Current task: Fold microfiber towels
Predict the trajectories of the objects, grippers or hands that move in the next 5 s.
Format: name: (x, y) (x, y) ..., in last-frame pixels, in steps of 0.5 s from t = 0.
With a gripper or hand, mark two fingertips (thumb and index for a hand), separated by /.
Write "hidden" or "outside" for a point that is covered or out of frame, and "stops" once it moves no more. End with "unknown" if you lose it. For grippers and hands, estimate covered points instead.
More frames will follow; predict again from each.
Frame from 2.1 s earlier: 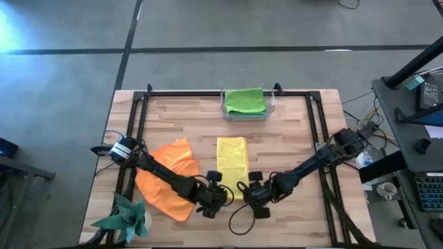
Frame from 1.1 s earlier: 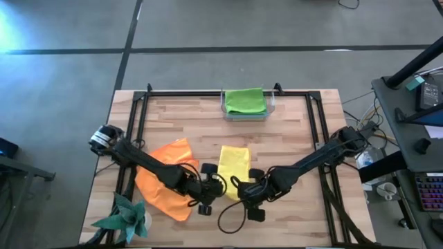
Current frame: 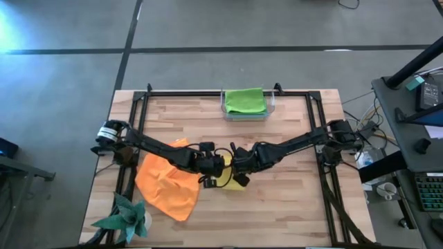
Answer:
yellow microfiber towel: (230, 173) (230, 172) (230, 172) (230, 172) (230, 172) (231, 171) (232, 171) (234, 170) (234, 171) (233, 160) (235, 124)
robot's left gripper: (218, 165)/(218, 165) (219, 163)/(219, 165) (217, 156)/(218, 161) (215, 171)/(214, 178) (222, 178)/(221, 184) (221, 178)/(220, 185) (219, 181)/(218, 187) (222, 180)/(222, 182) (224, 178)/(224, 178) (227, 159)/(227, 159) (232, 129)/(232, 129)
robot's right gripper: (245, 165)/(245, 165) (246, 163)/(246, 162) (247, 160)/(250, 156) (255, 170)/(258, 165) (245, 187)/(246, 179) (241, 191)/(241, 182) (240, 191)/(241, 183) (241, 186)/(241, 186) (244, 183)/(244, 183) (244, 161)/(244, 161) (246, 126)/(247, 126)

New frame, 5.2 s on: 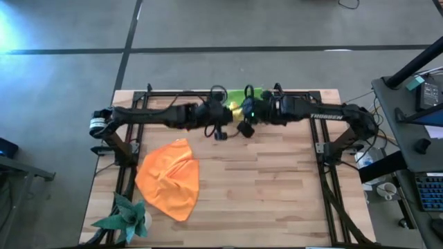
yellow microfiber towel: (235, 109) (236, 89) (236, 74) (237, 79) (238, 86) (239, 94) (239, 102) stops
hand on the left: outside outside (208, 245)/(206, 237) (210, 236)/(208, 228) outside outside outside outside outside outside outside
hand on the right: outside outside (280, 243)/(283, 234) (281, 230)/(284, 219) outside outside outside outside outside outside outside
robot's left gripper: (232, 114)/(232, 114) (232, 87)/(232, 87) (230, 75)/(230, 75) (230, 76)/(230, 76) (230, 97)/(230, 97) (229, 106)/(229, 107) (230, 109)/(230, 109) (229, 105)/(229, 109) (221, 99)/(222, 104) (213, 109)/(214, 113) (212, 108)/(213, 113)
robot's right gripper: (247, 113)/(247, 113) (249, 82)/(249, 82) (248, 69)/(248, 69) (249, 71)/(249, 71) (252, 94)/(253, 94) (252, 106)/(253, 106) (253, 108)/(253, 108) (254, 110)/(255, 106) (263, 100)/(266, 95) (283, 95)/(286, 94) (279, 105)/(279, 105)

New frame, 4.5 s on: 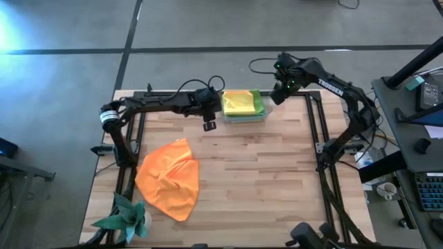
robot's left gripper: (213, 109)/(214, 113) (212, 108)/(213, 113) (212, 108)/(213, 112) (211, 107)/(212, 112) (202, 101)/(204, 105) (193, 110)/(196, 114) (184, 126)/(187, 130) (175, 137)/(179, 141) (178, 137)/(182, 141) (178, 140)/(180, 143) (180, 144)/(180, 144)
robot's right gripper: (283, 95)/(286, 94) (279, 105)/(279, 105) (272, 105)/(272, 105) (266, 105)/(266, 105) (271, 100)/(271, 100) (269, 99)/(269, 99) (266, 103)/(266, 103) (264, 104)/(264, 104) stops

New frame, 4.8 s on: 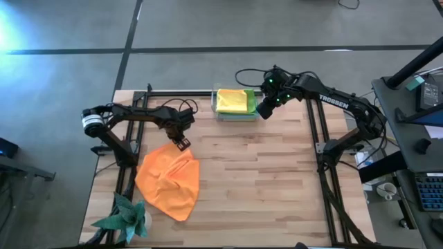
orange microfiber towel: (170, 179) (176, 173) (182, 168) (183, 167) (184, 166) (185, 166) (185, 166) (185, 166) (185, 166) (185, 167) (191, 168)
robot's left gripper: (179, 142)/(179, 142) (184, 136)/(185, 137) (190, 125)/(190, 125) (190, 123)/(190, 124) (189, 122)/(189, 122) (189, 122)/(189, 122) (189, 122)/(189, 122) (188, 123)/(189, 123) (188, 123)/(188, 123) (188, 123)/(188, 123) (185, 127)/(185, 127)
robot's right gripper: (263, 106)/(263, 106) (260, 111)/(260, 111) (253, 118)/(253, 118) (248, 136)/(250, 133) (241, 156)/(243, 154) (233, 165)/(237, 163) (226, 169)/(230, 168) (223, 177)/(226, 176) (220, 181)/(223, 179) (219, 182)/(220, 181) (232, 180)/(232, 180)

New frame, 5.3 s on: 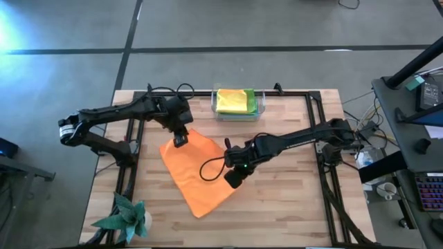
orange microfiber towel: (199, 170) (213, 164) (222, 152) (223, 154) (224, 156) (226, 163) (231, 171) (241, 183) (245, 188) (242, 181) (240, 178)
robot's left gripper: (188, 134)/(188, 134) (197, 129)/(197, 129) (200, 125)/(200, 126) (201, 131)/(202, 131) (203, 137)/(203, 137) (203, 149)/(203, 149) (203, 162)/(203, 162) (206, 176)/(206, 176) (208, 186)/(208, 186) (209, 160)/(209, 160) (210, 149)/(210, 149)
robot's right gripper: (239, 176)/(239, 176) (255, 159)/(255, 159) (259, 132)/(259, 132) (258, 133)/(258, 133) (259, 137)/(259, 137) (265, 152)/(265, 152) (272, 174)/(272, 174) (284, 181)/(284, 181) (289, 181)/(289, 181) (282, 166)/(282, 166) (275, 156)/(275, 156)

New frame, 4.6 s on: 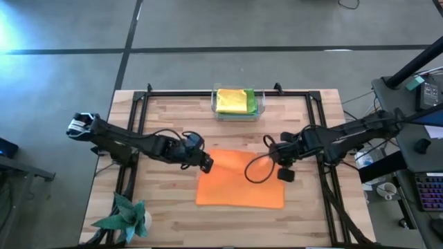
robot's left gripper: (209, 156)/(209, 156) (209, 146)/(210, 146) (209, 148)/(209, 148) (210, 157)/(209, 158) (203, 169)/(203, 169) (205, 179)/(205, 179) (205, 182)/(205, 182) (205, 182)/(205, 183) (204, 179)/(201, 186) (213, 172)/(212, 179) (219, 175)/(218, 182)
robot's right gripper: (278, 162)/(278, 162) (276, 155)/(276, 155) (276, 160)/(276, 160) (278, 178)/(278, 178) (278, 186)/(278, 186) (277, 190)/(277, 190) (278, 192)/(278, 192) (277, 195)/(277, 192) (276, 196)/(277, 191) (272, 186)/(274, 182) (277, 185)/(279, 182)

